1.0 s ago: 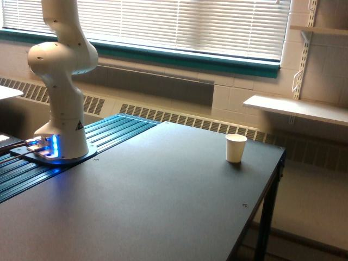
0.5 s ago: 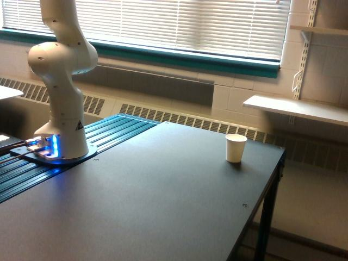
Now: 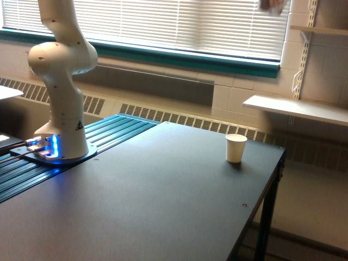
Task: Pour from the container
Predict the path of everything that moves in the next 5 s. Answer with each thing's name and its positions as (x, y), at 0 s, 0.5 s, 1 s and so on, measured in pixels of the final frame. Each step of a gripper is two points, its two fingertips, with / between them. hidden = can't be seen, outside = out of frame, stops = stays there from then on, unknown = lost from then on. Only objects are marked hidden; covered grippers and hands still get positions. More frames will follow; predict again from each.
clear plastic cup: (273, 2) (265, 20) (250, 43) (240, 69) (227, 86) (221, 105) (222, 112) (223, 119) (229, 121) stops
small wrapped candies: (271, 5) (255, 32) (241, 55) (230, 77) (220, 91) (214, 108) (215, 114) (216, 120) (222, 122) (222, 122) (226, 126)
gripper: outside (261, 19)/(261, 18) (245, 51)/(246, 49) (235, 72)/(236, 71) (223, 87)/(225, 85) (216, 104)/(218, 103) (216, 110)/(217, 109) (217, 118)/(219, 116) (223, 119)/(225, 118) (223, 118)/(225, 117) (224, 122)/(225, 121)

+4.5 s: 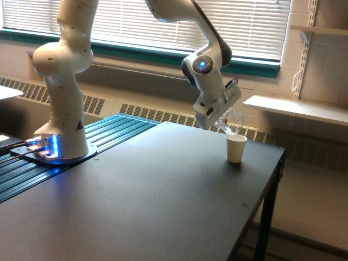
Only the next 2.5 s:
small wrapped candies: (222, 122) (226, 126) (229, 130) (232, 134) (232, 138) (233, 140)

